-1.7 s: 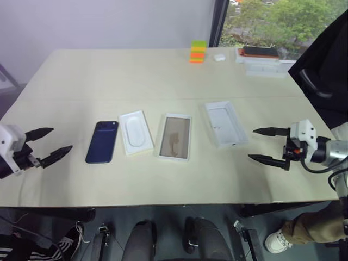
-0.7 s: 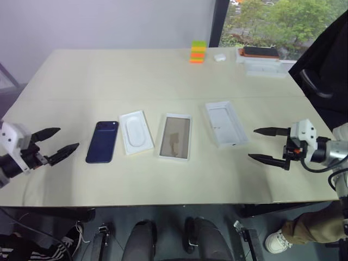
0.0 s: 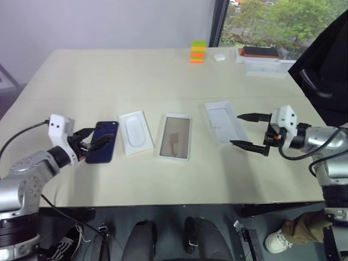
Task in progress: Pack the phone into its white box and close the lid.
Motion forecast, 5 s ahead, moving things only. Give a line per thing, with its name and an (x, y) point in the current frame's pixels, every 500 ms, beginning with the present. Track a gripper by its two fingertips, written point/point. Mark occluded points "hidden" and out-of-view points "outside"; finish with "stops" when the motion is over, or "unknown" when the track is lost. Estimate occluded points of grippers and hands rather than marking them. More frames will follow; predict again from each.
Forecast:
white insert tray: (136, 132) (136, 132) (137, 132) (137, 132) (137, 132) (138, 132) (141, 132) (145, 132) (155, 129) (164, 126) (172, 128)
left gripper: (96, 128)/(114, 136) (108, 135)/(125, 137) (120, 142)/(136, 138) (125, 141)/(139, 135) (127, 139)/(139, 133) (130, 139)/(140, 133) (134, 141)/(138, 135) (140, 144)/(136, 135) (148, 137)/(146, 131) (155, 131)/(156, 127) (161, 131)/(163, 128)
right gripper: (237, 117)/(229, 141) (228, 116)/(221, 140) (219, 115)/(213, 140) (218, 115)/(211, 140) (217, 117)/(210, 142) (216, 119)/(209, 143) (215, 118)/(209, 143) (215, 118)/(208, 142) (221, 120)/(215, 145) (227, 123)/(222, 148) (230, 123)/(225, 149)

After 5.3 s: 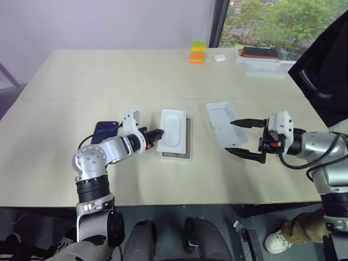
white insert tray: (172, 131) (176, 135) stops
left gripper: (162, 133)/(164, 131) (169, 134)/(171, 132) (147, 125)/(153, 128) (125, 115)/(135, 123) (121, 123)/(131, 133) (121, 125)/(131, 135) (121, 125)/(131, 135) (108, 127)/(120, 134) (91, 128)/(103, 135) (76, 136)/(91, 140) (82, 141)/(94, 141)
right gripper: (229, 123)/(225, 148) (229, 123)/(223, 148) (216, 119)/(210, 138) (203, 115)/(197, 128) (175, 129)/(174, 133) (177, 137)/(176, 139) (171, 131)/(168, 136) (174, 115)/(166, 131) (163, 120)/(162, 122) (143, 128)/(142, 130) (138, 133)/(138, 135)

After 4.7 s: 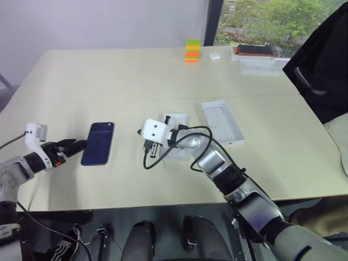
dark blue phone: (98, 144) (100, 144) (105, 144) (112, 144) (117, 147) (121, 149) (123, 151) (125, 152) (126, 150) (125, 147) (125, 147)
left gripper: (76, 140)/(90, 141) (86, 142)/(97, 141) (96, 142)/(105, 140) (105, 139)/(114, 138) (110, 141)/(120, 140) (112, 146)/(121, 144) (114, 150)/(123, 147) (116, 153)/(124, 150) (121, 151)/(130, 148) (124, 149)/(133, 146) (124, 151)/(130, 148)
right gripper: (138, 131)/(137, 133) (139, 135)/(138, 137) (138, 138)/(137, 139) (135, 138)/(134, 140) (131, 138)/(130, 140) (132, 139)/(132, 141) (134, 143)/(134, 145) (136, 147)/(136, 149) stops

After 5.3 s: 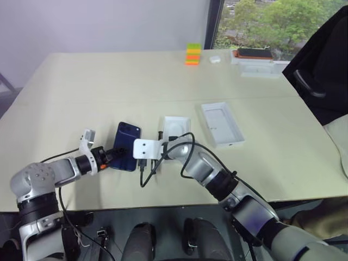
dark blue phone: (126, 146) (125, 147) (122, 147) (129, 143) (148, 134) (165, 128) (173, 133) (178, 136) stops
left gripper: (125, 152)/(128, 150) (122, 151)/(125, 148) (120, 150)/(122, 147) (127, 146)/(129, 143) (145, 137)/(147, 135) (163, 132)/(165, 129) (167, 135)/(171, 131) (168, 134)/(175, 128) (164, 132)/(172, 125) (155, 127)/(160, 122) (158, 130)/(161, 126)
right gripper: (138, 148)/(138, 150) (134, 136)/(134, 138) (146, 128)/(146, 130) (162, 129)/(160, 135) (193, 127)/(189, 144) (217, 124)/(212, 149) (215, 113)/(208, 139) (212, 115)/(204, 141) (208, 116)/(201, 140) (205, 118)/(198, 140) (202, 125)/(197, 140)

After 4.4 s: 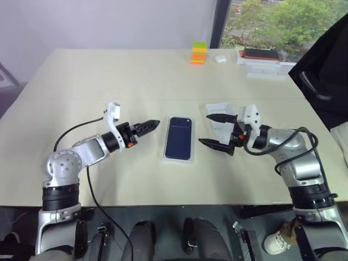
dark blue phone: (179, 138) (179, 138) (179, 138) (179, 138) (192, 147) (199, 152) stops
white box base: (179, 139) (179, 139) (179, 139) (179, 139) (192, 148) (199, 152) stops
left gripper: (155, 127)/(160, 121) (157, 130)/(160, 125) (159, 133)/(161, 130) (164, 135)/(165, 134) (176, 146)/(177, 144) (183, 152)/(184, 150) (169, 143)/(170, 144) (154, 126)/(164, 138) (152, 121)/(165, 135) (151, 120)/(165, 133) (152, 119)/(166, 131)
right gripper: (206, 116)/(198, 140) (202, 124)/(197, 140) (199, 132)/(196, 139) (196, 139)/(195, 140) (208, 147)/(207, 148) (214, 151)/(214, 153) (220, 146)/(219, 147) (223, 121)/(213, 135) (225, 114)/(208, 126) (226, 113)/(208, 121) (219, 108)/(203, 115)

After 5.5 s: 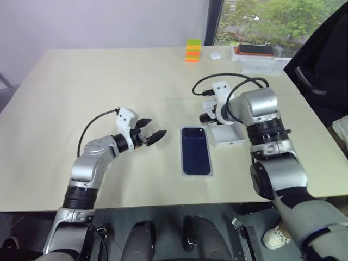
white box lid: (223, 123) (226, 122) (232, 120) (232, 121) (231, 121) (203, 110) (169, 95) (161, 118) (165, 138) (169, 141) (169, 141)
left gripper: (152, 119)/(167, 130) (153, 119)/(167, 130) (153, 119)/(167, 130) (154, 121)/(169, 132) (156, 122)/(171, 133) (147, 116)/(163, 127) (136, 109)/(152, 119) (136, 116)/(148, 124) (148, 131)/(151, 134) (160, 139)/(160, 141) (160, 139)/(160, 141)
right gripper: (214, 111)/(200, 117) (215, 116)/(209, 122) (223, 122)/(220, 126) (222, 124)/(219, 127) (221, 126)/(219, 128) (197, 116)/(195, 116) (168, 103)/(165, 100) (161, 121)/(158, 118) (163, 137)/(160, 132) (167, 142)/(162, 124) (167, 142)/(162, 125)

